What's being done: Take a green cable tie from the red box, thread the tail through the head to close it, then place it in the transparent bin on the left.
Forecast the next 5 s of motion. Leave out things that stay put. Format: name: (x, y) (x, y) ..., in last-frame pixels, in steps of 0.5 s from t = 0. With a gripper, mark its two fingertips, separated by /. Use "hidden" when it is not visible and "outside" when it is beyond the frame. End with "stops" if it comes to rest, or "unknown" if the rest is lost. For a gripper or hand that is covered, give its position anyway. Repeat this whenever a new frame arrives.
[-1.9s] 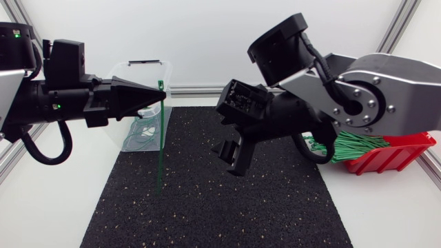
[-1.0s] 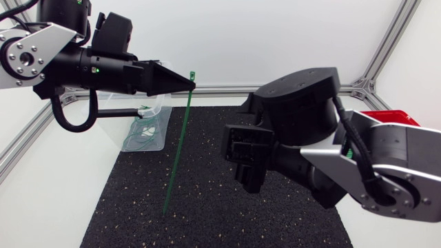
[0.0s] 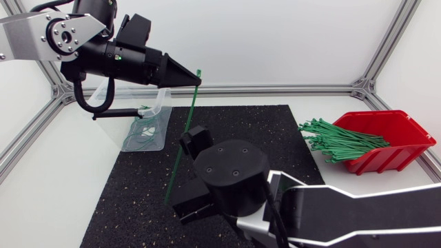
green cable tie: (184, 139) (183, 142) (182, 145) (181, 145) (181, 145) (180, 146) (179, 147) (176, 152) (175, 154) stops
left gripper: (201, 81)/(201, 83) (201, 85)/(201, 87) (201, 87)/(201, 90) (201, 88)/(201, 90) (201, 89)/(201, 91) (201, 90)/(201, 92) (201, 92)/(201, 94) (200, 96)/(200, 98) stops
right gripper: (181, 183)/(193, 155) (167, 196)/(180, 172) (164, 200)/(176, 181) (161, 200)/(172, 183) (159, 199)/(168, 185) (157, 198)/(165, 186) (155, 196)/(163, 185) (151, 193)/(159, 183) (149, 198)/(157, 188) (151, 205)/(159, 194) (156, 208)/(164, 198)

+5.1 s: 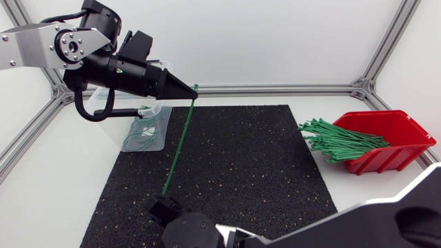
green cable tie: (177, 156) (178, 156) (176, 156) (176, 155) (176, 155) (177, 154) (179, 151) (183, 151) (189, 150) (190, 153) (190, 156)
left gripper: (197, 94)/(197, 97) (197, 94)/(197, 97) (197, 94)/(197, 97) (197, 94)/(197, 97) (197, 94)/(197, 97) (197, 95)/(197, 98) (196, 96)/(196, 99) (191, 100)/(190, 103) (186, 107)/(186, 110) (184, 110)/(183, 113) (181, 114)/(181, 116)
right gripper: (157, 208)/(165, 198) (158, 210)/(166, 200) (156, 208)/(163, 198) (157, 203)/(164, 194) (160, 197)/(163, 192) (160, 195)/(162, 193) (157, 192)/(159, 190) (157, 182)/(159, 179) (168, 181)/(169, 178) (174, 185)/(175, 182) (181, 188)/(182, 185)

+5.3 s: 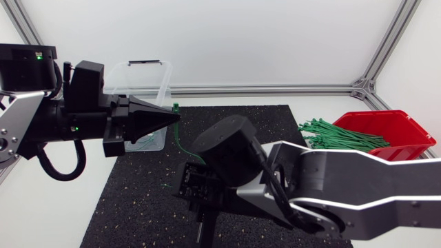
green cable tie: (191, 158) (193, 153) (194, 144) (196, 138) (205, 140) (214, 133) (217, 138) (220, 142) (219, 141) stops
left gripper: (180, 116)/(180, 118) (181, 117)/(181, 120) (185, 104)/(185, 107) (183, 88)/(183, 91) (186, 96)/(186, 100) (192, 90)/(192, 94) (198, 101)/(198, 104) (203, 110)/(203, 113) (204, 112)/(204, 115) stops
right gripper: (185, 190)/(185, 187) (189, 177)/(190, 174) (193, 162)/(193, 159) (201, 159)/(200, 156) (214, 154)/(213, 150) (222, 134)/(220, 130) (219, 136)/(217, 133) (217, 136)/(215, 134) (215, 133)/(213, 130) (213, 129)/(211, 126) (212, 127)/(210, 124)

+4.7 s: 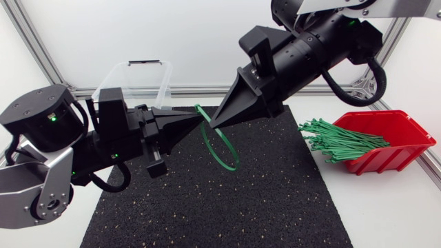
green cable tie: (217, 140) (217, 138) (218, 137) (219, 136) (220, 136) (222, 134) (222, 133) (223, 130) (225, 128) (229, 133) (227, 136)
left gripper: (205, 115)/(205, 118) (205, 113)/(205, 116) (206, 111)/(206, 114) (207, 112)/(207, 114) (209, 112)/(210, 115) (212, 110)/(212, 112) (212, 110)/(213, 113) (211, 106)/(212, 109) (212, 105)/(213, 108) (217, 112)/(218, 115) (215, 116)/(216, 119)
right gripper: (212, 127)/(210, 125) (212, 126)/(210, 124) (213, 124)/(211, 122) (214, 122)/(212, 119) (214, 122)/(212, 119) (214, 121)/(212, 118) (213, 121)/(211, 118) (217, 119)/(215, 116) (220, 117)/(218, 114) (220, 116)/(218, 114) (216, 119)/(214, 116)

